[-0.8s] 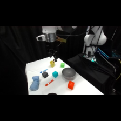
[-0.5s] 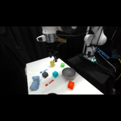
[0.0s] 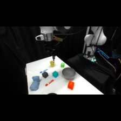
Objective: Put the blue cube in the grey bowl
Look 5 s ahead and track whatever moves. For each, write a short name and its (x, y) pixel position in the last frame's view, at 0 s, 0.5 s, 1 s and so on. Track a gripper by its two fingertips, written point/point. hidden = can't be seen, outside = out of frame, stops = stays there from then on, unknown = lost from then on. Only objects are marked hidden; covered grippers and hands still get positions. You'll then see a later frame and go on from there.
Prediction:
teal blue cube: (55, 74) (55, 74) (55, 74) (55, 74) (55, 74) (55, 74) (55, 74) (55, 74) (55, 71) (59, 68) (64, 67)
gripper: (49, 55)/(54, 59) (49, 58)/(54, 61) (50, 63)/(54, 66) (50, 67)/(54, 70) (50, 70)/(55, 73) (52, 72)/(57, 76) (54, 73)/(58, 76) (54, 74)/(56, 76) (54, 71)/(56, 73) (57, 67)/(59, 69) (63, 66)/(66, 68)

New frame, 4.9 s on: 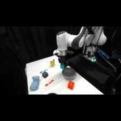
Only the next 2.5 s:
teal blue cube: (63, 66) (66, 70) (69, 73) (70, 75) (69, 74) (69, 74)
gripper: (62, 66)/(65, 68) (67, 67)/(70, 69) (68, 69)/(71, 71) (66, 69)/(72, 72) (66, 66)/(72, 69) (66, 61)/(72, 64)

